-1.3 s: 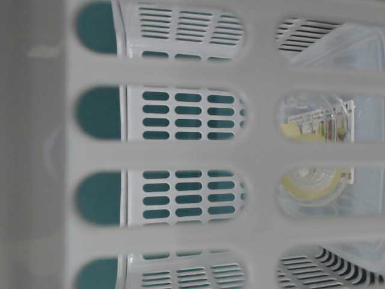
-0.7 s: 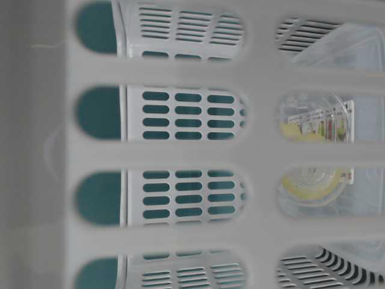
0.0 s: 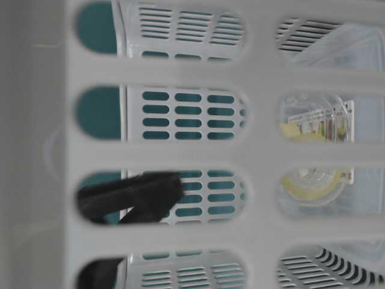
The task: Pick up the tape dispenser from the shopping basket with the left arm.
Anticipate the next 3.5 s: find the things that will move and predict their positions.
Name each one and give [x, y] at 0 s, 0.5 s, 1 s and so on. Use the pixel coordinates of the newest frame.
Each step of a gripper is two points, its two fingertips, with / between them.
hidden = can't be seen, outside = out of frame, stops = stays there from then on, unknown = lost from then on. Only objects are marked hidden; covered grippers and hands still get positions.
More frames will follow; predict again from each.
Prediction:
clear tape dispenser with yellowish tape: [313, 151] [313, 151] [209, 137] hidden hidden hidden hidden hidden
black robot gripper: [182, 190]/[179, 175] [340, 176]/[328, 162] [221, 146]/[216, 136] outside outside outside outside outside

